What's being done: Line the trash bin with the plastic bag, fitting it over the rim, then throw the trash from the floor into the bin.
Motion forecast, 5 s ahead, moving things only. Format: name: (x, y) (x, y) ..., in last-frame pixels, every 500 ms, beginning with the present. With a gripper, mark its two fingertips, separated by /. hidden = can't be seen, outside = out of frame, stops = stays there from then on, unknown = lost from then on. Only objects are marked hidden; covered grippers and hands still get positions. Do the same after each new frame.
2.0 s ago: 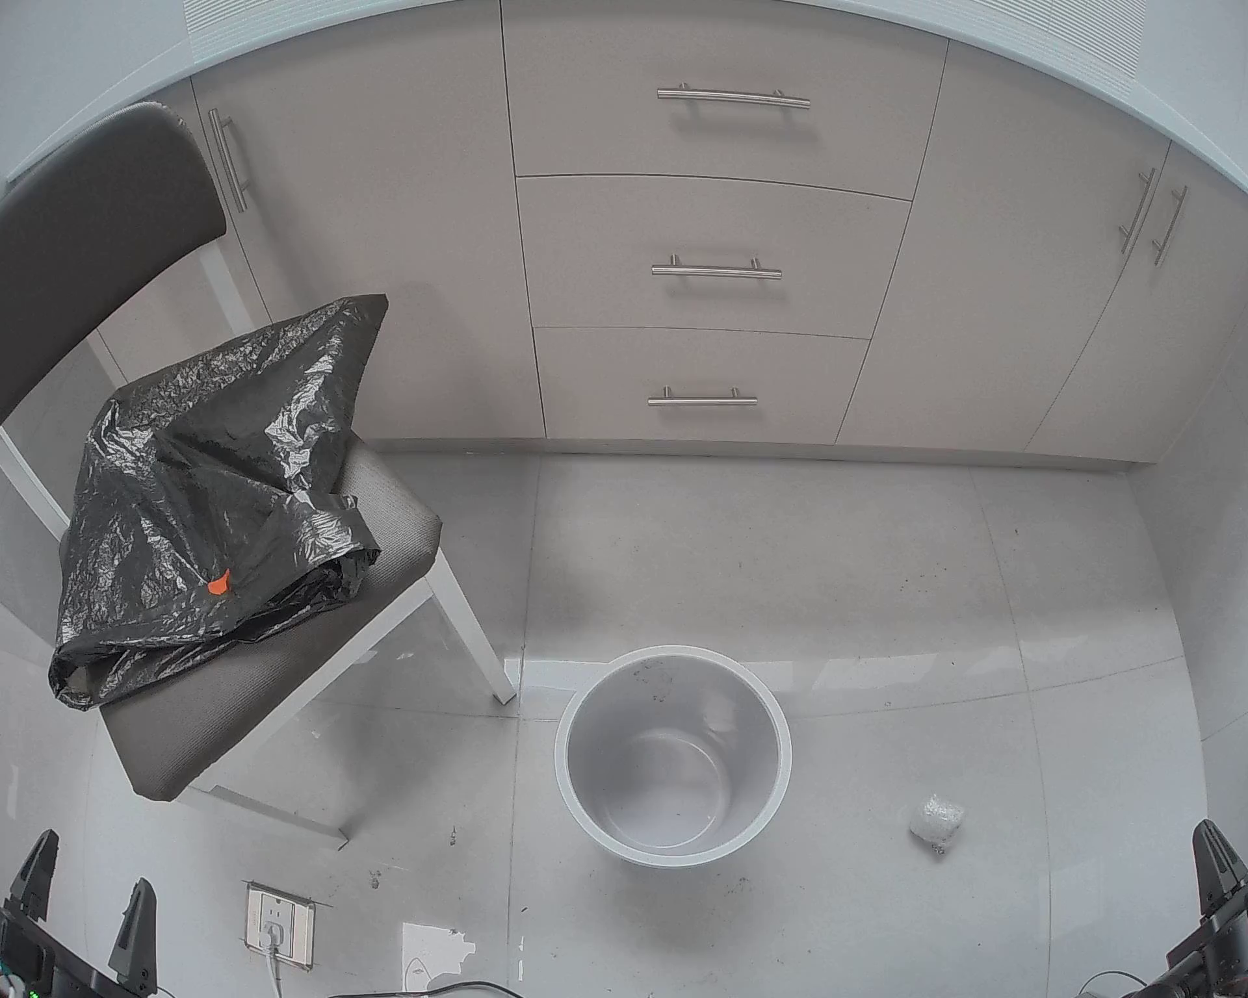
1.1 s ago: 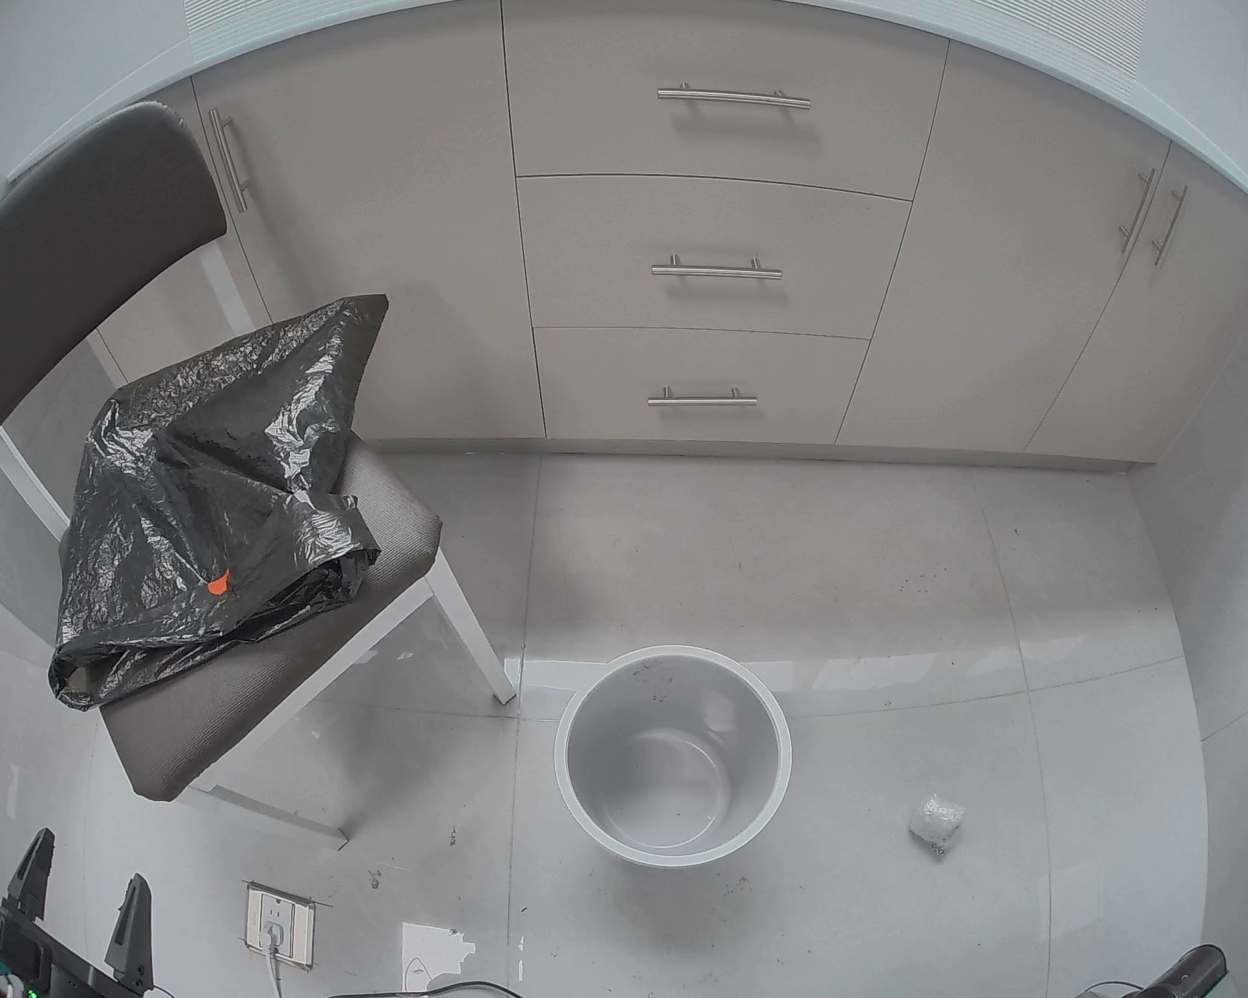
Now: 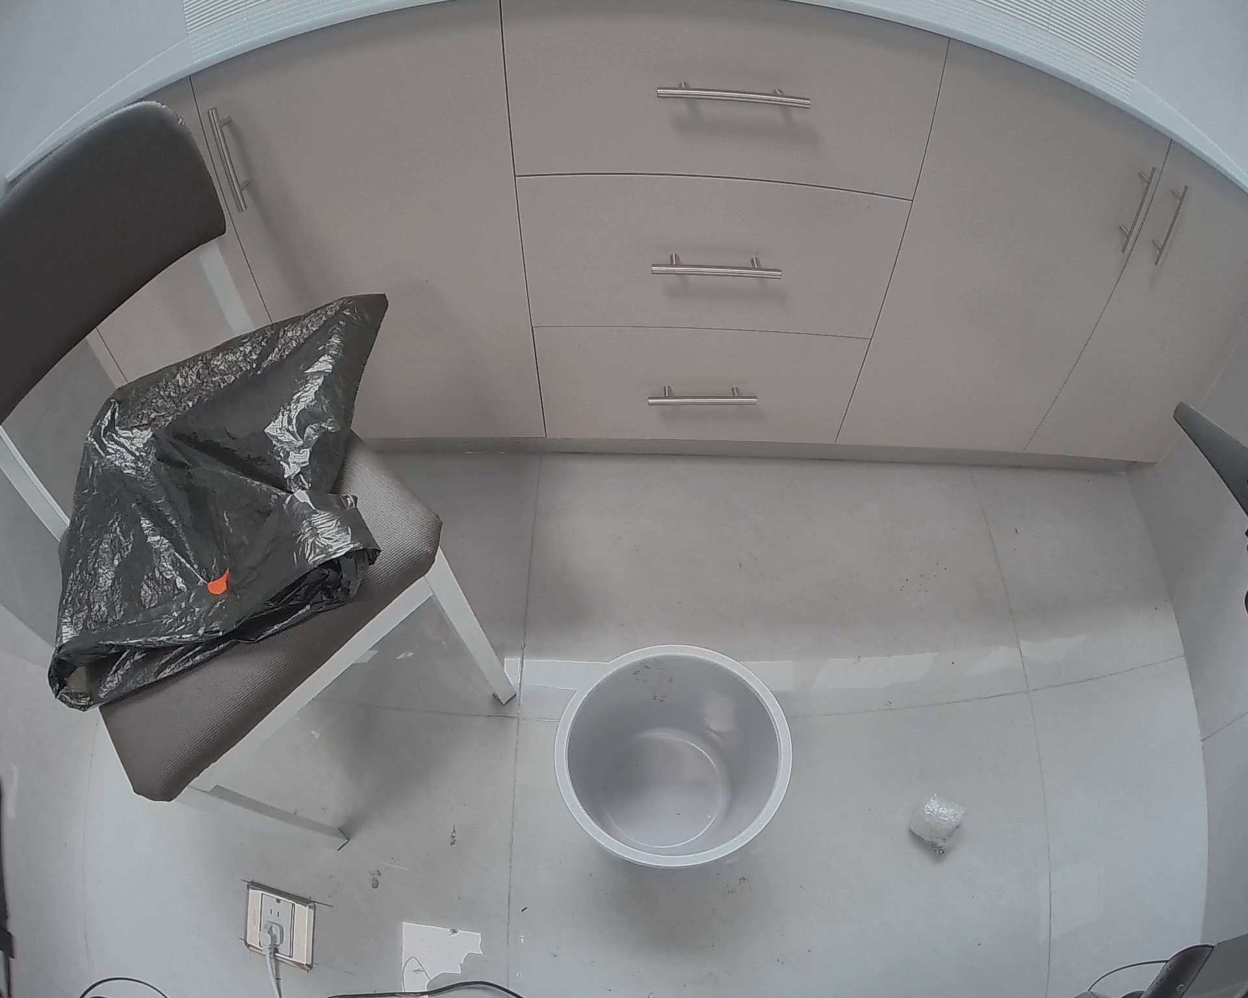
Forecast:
black plastic bag: (215, 499) (215, 499) (215, 499) (215, 499) (213, 497) (210, 493) (207, 491) (223, 496) (285, 522) (395, 531) (506, 539)
robot's left gripper: outside outside/(21, 561) (113, 530)/(208, 606) (175, 539)/(267, 604) (232, 532)/(327, 599) (278, 514)/(284, 518) (289, 509)/(294, 512) (261, 448)/(266, 446) (266, 452)/(267, 446) (104, 448)/(91, 436) (236, 414)/(227, 404)
robot's right gripper: (1184, 409)/(1185, 411) (1191, 408)/(1192, 409) (1169, 422)/(1170, 424) (1158, 430)/(1159, 432) (1146, 436)/(1148, 438) (1140, 441)/(1142, 442) (1140, 442)/(1142, 443) (1139, 443)/(1141, 445) (1137, 447)/(1139, 448) (1091, 509)/(1093, 509) (927, 655)/(946, 643)

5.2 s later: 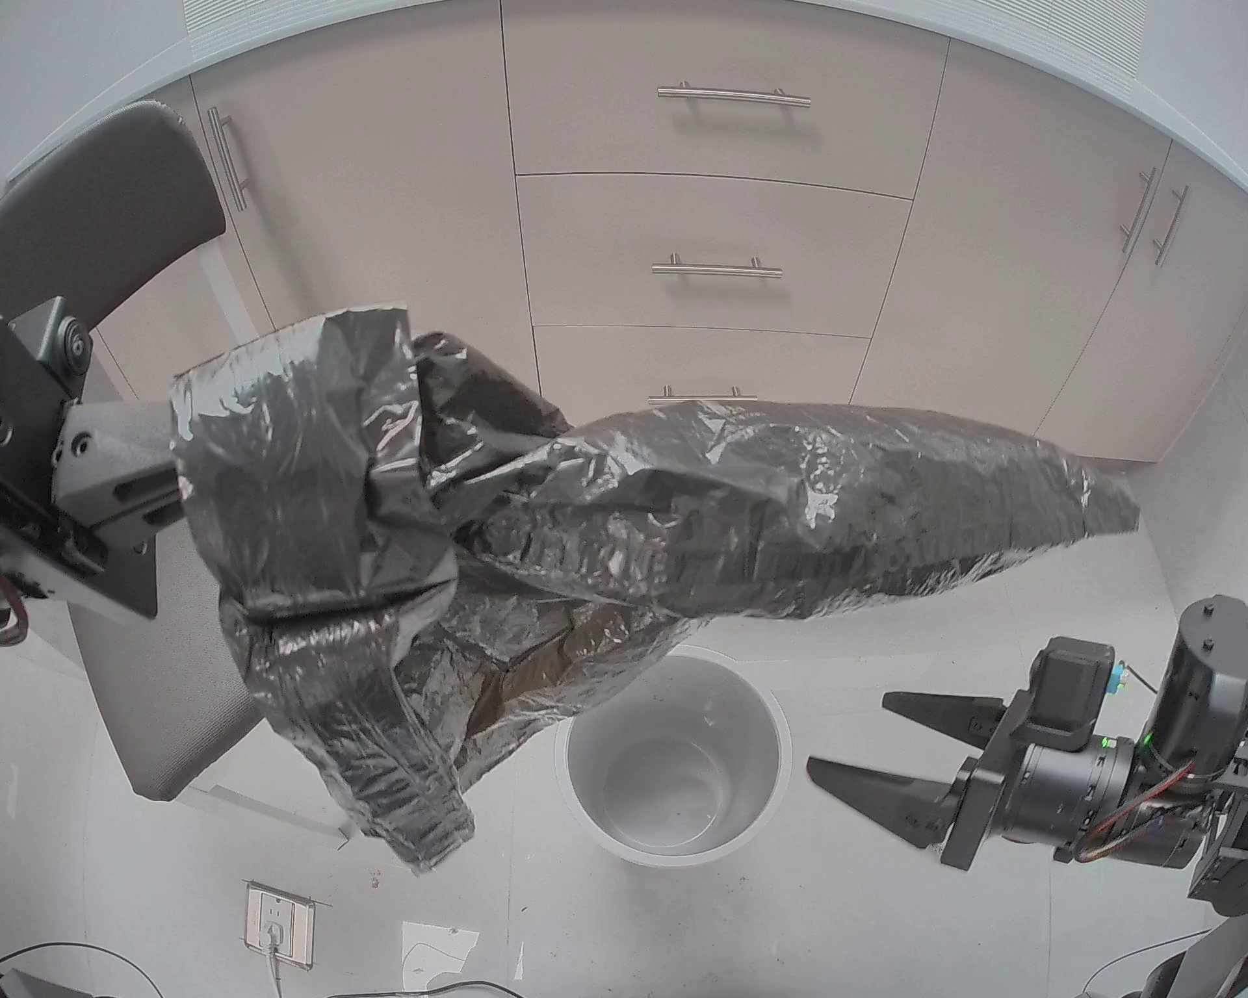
black plastic bag: (550, 542) (595, 504) (626, 510) (636, 547) (637, 542) (638, 545) (633, 566) (638, 632) (708, 620) (760, 610) (774, 649)
robot's left gripper: (287, 424)/(280, 414) (409, 290)/(409, 279) (571, 332)/(577, 323) (606, 350)/(613, 341) (602, 351)/(608, 341) (587, 355)/(594, 345) (521, 404)/(526, 396) (468, 578)/(468, 573) (582, 634)/(583, 631) (674, 683)/(678, 682) (672, 718)/(676, 717)
robot's right gripper: (818, 761)/(891, 700) (730, 879)/(815, 788) (682, 875)/(770, 782) (628, 811)/(728, 746) (645, 781)/(746, 738) (685, 759)/(718, 746) (732, 748)/(737, 745) (816, 776)/(819, 773) (906, 732)/(909, 729) (932, 714)/(935, 711) (933, 772)/(936, 768)

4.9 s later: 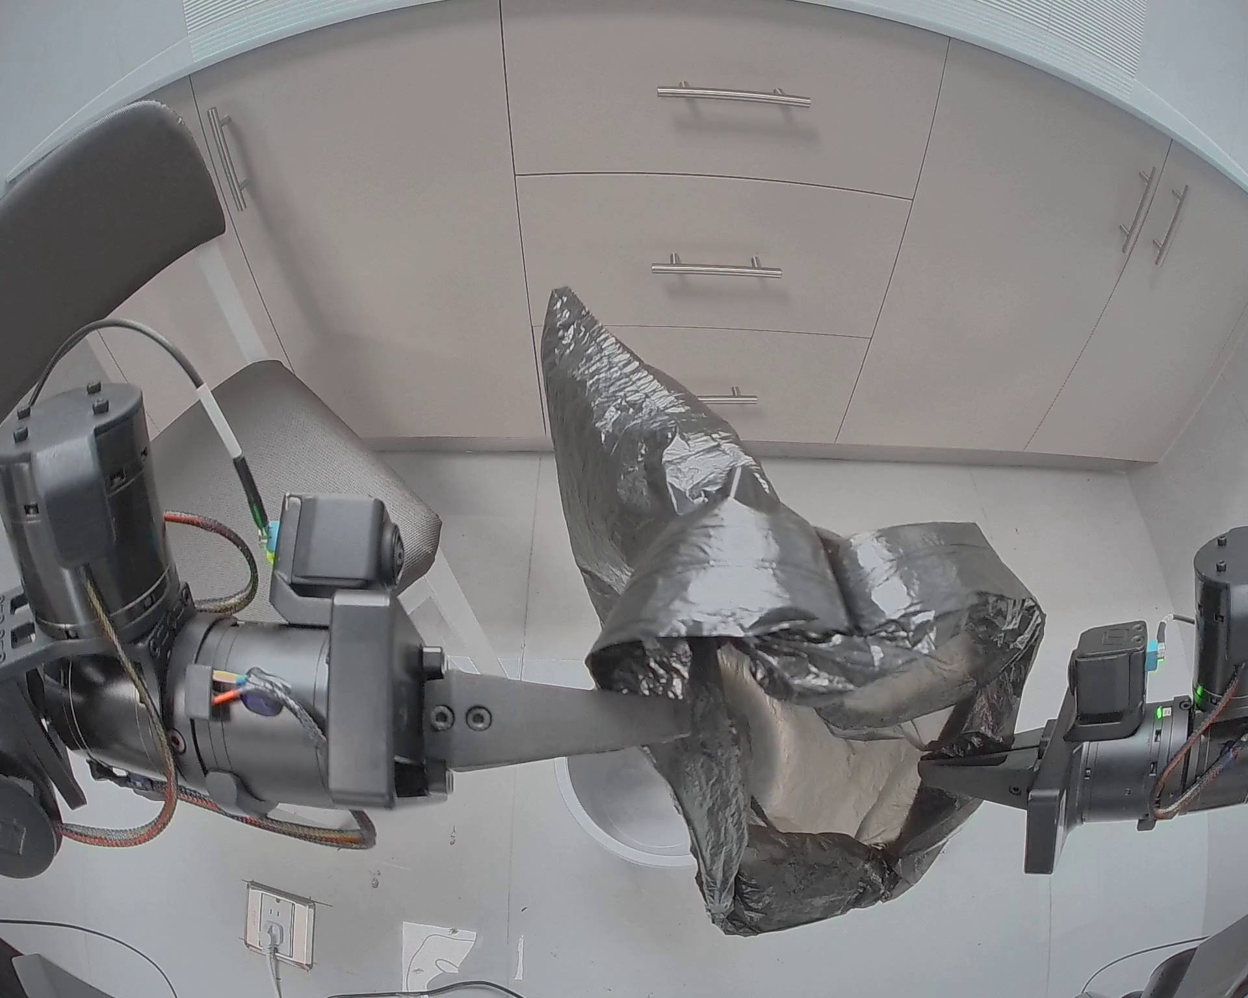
black plastic bag: (772, 639) (780, 688) (733, 698) (684, 704) (674, 723) (664, 743) (653, 762) (653, 762) (643, 754) stops
robot's left gripper: (674, 718)/(678, 716) (665, 734)/(669, 733) (645, 752)/(649, 750) (615, 755)/(618, 754) (582, 772)/(585, 770) (553, 789)/(556, 788) (548, 815)/(551, 814) (532, 824)/(535, 823) (521, 839)/(524, 839) stops
robot's right gripper: (927, 765)/(930, 761) (921, 786)/(924, 782) (850, 788)/(853, 784) (785, 773)/(788, 769) (771, 817)/(774, 815) (774, 858)/(777, 855) (797, 837)/(800, 834) (799, 847)/(802, 844) (789, 847)/(806, 832) (760, 857)/(831, 794) (769, 784)/(851, 715)

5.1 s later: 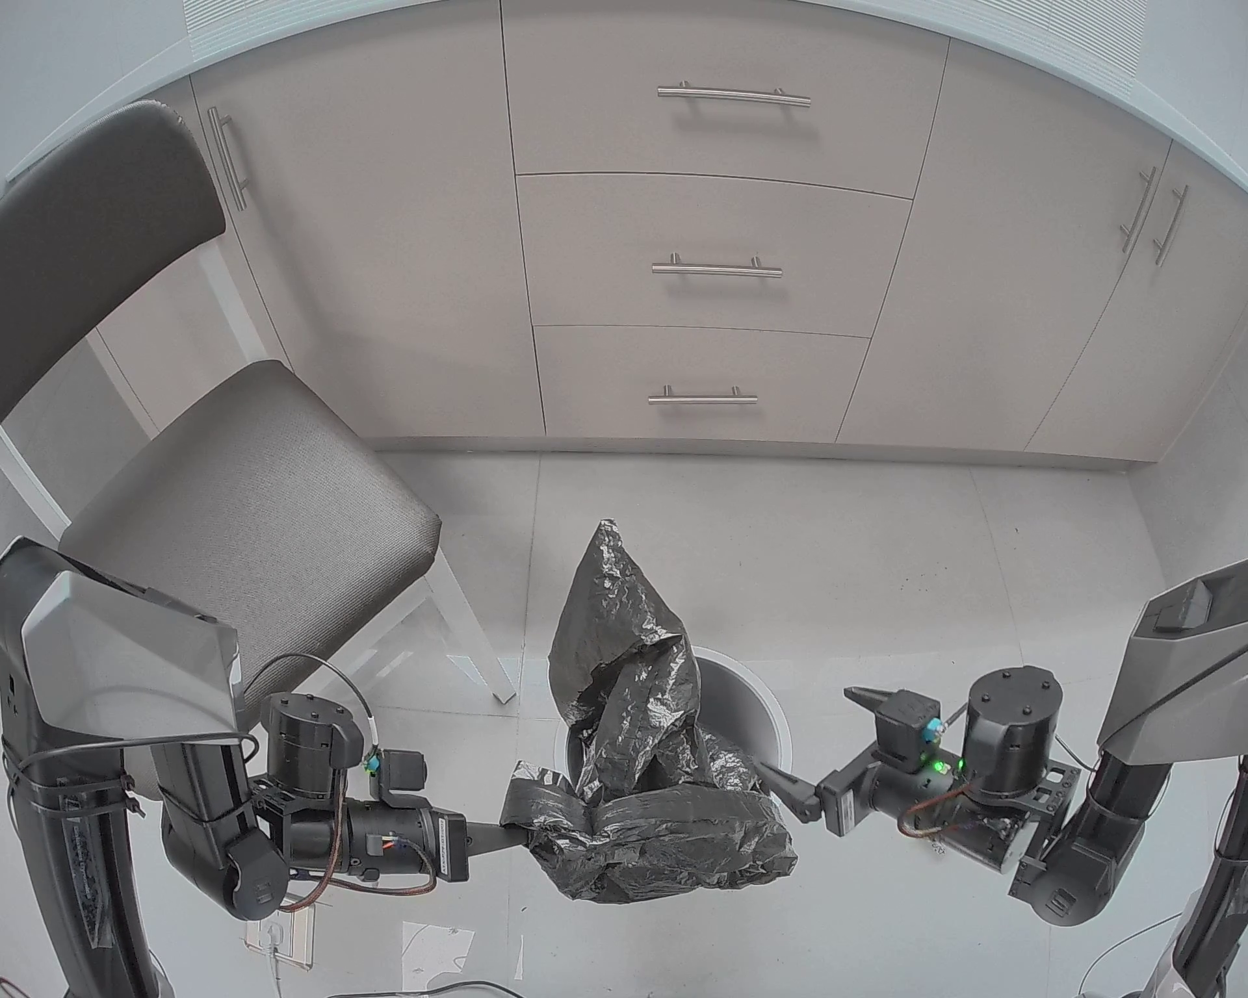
black plastic bag: (640, 750) (640, 750) (640, 750) (640, 752) (642, 757) (647, 768) (651, 780) (653, 787) stops
robot's right gripper: (763, 759)/(850, 693) (650, 588)/(755, 536) (626, 468)/(632, 466) (586, 500)/(590, 499) (607, 570)/(611, 569) (649, 633)/(653, 631) (679, 673)/(683, 672) (703, 697)/(707, 695) (685, 678)/(689, 676) (655, 686)/(659, 684) (658, 701)/(662, 699)

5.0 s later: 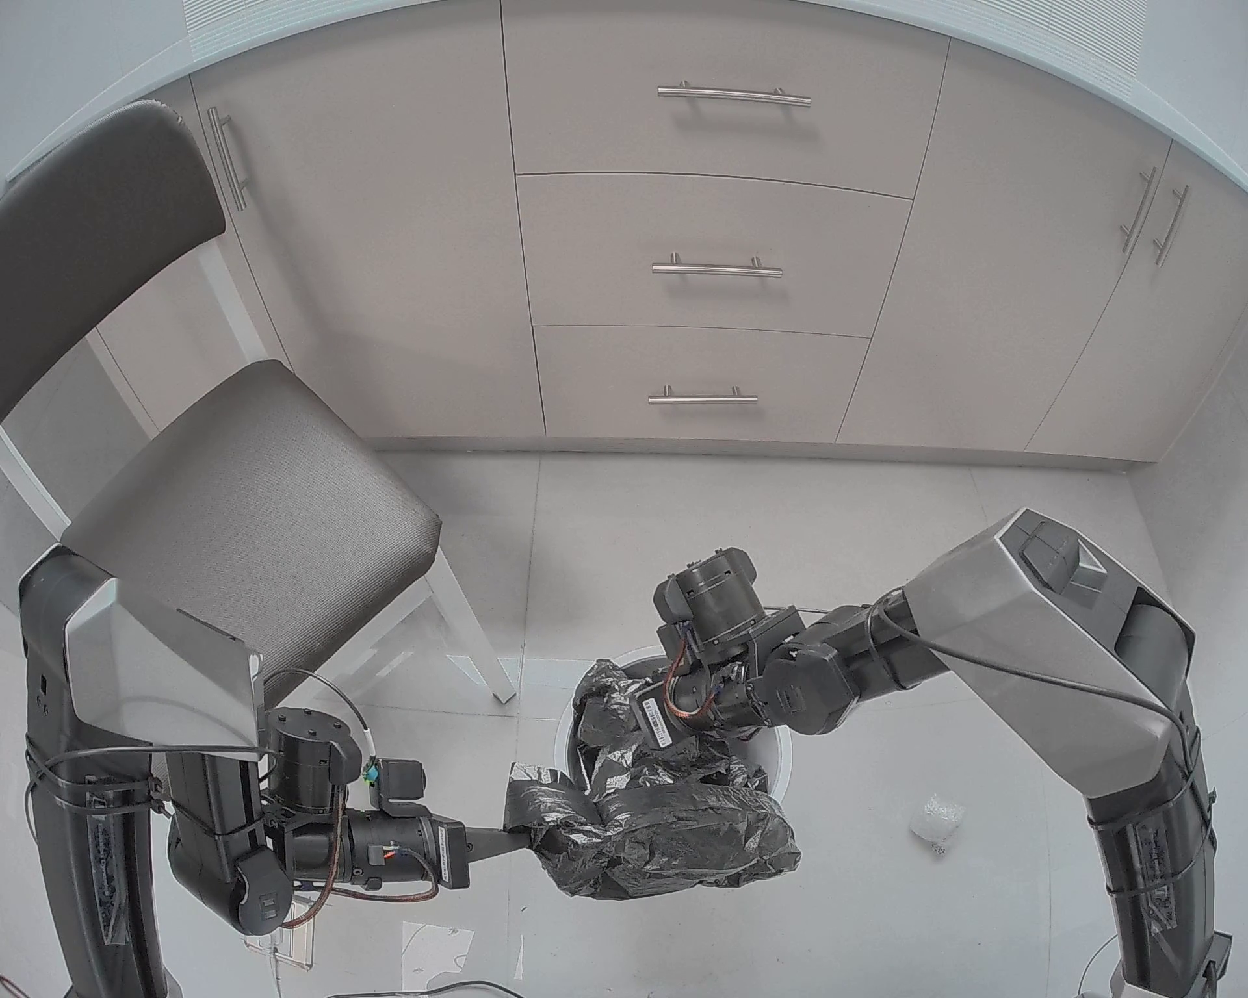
robot's left gripper: (523, 838)/(526, 839) (523, 839)/(526, 839) (523, 839)/(526, 840) (523, 840)/(526, 840) (523, 840)/(526, 840) (529, 811)/(533, 812) (570, 811)/(574, 812) (569, 802)/(573, 802) (516, 794)/(602, 807) (490, 777)/(579, 803) (488, 766)/(576, 791)
robot's right gripper: (663, 702)/(666, 701) (696, 717)/(700, 716) (706, 714)/(710, 713) (710, 679)/(713, 677) (682, 729)/(759, 687) (686, 793)/(770, 732) (679, 802)/(762, 741) (677, 805)/(758, 746) (679, 797)/(760, 739) (672, 781)/(754, 725) (678, 744)/(762, 694)

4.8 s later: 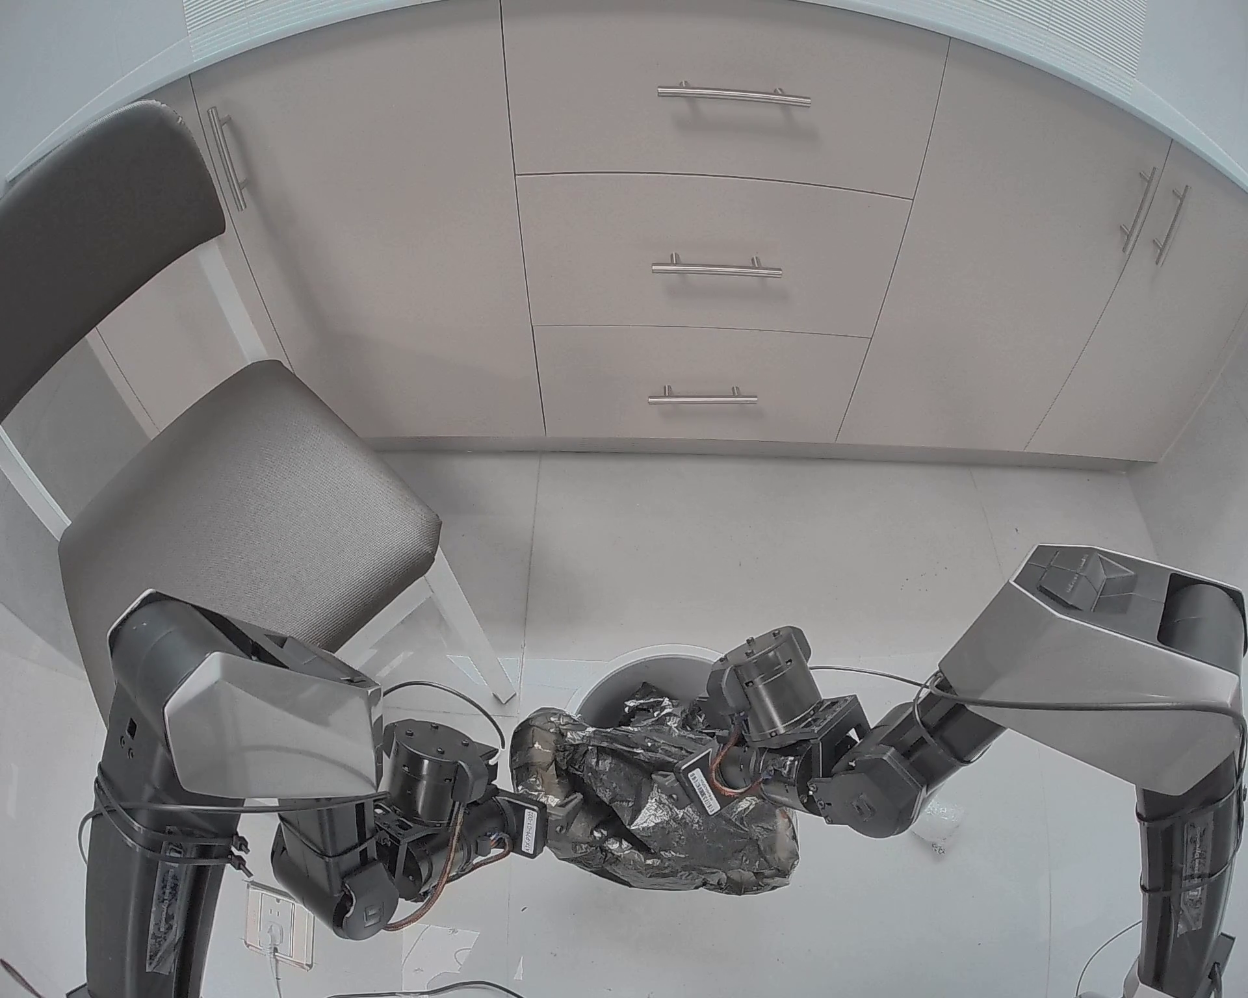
black plastic bag: (655, 797) (661, 788) (668, 774) stops
robot's left gripper: (488, 770)/(577, 797) (488, 764)/(576, 786) (501, 734)/(590, 751) stops
robot's right gripper: (665, 772)/(747, 718) (694, 717)/(779, 672) (723, 674)/(809, 638) (739, 653)/(825, 622) (735, 692)/(820, 653) (714, 714)/(798, 670) (697, 722)/(777, 680) (684, 729)/(764, 686) (663, 737)/(745, 690) (674, 734)/(739, 698) (719, 705)/(722, 703)

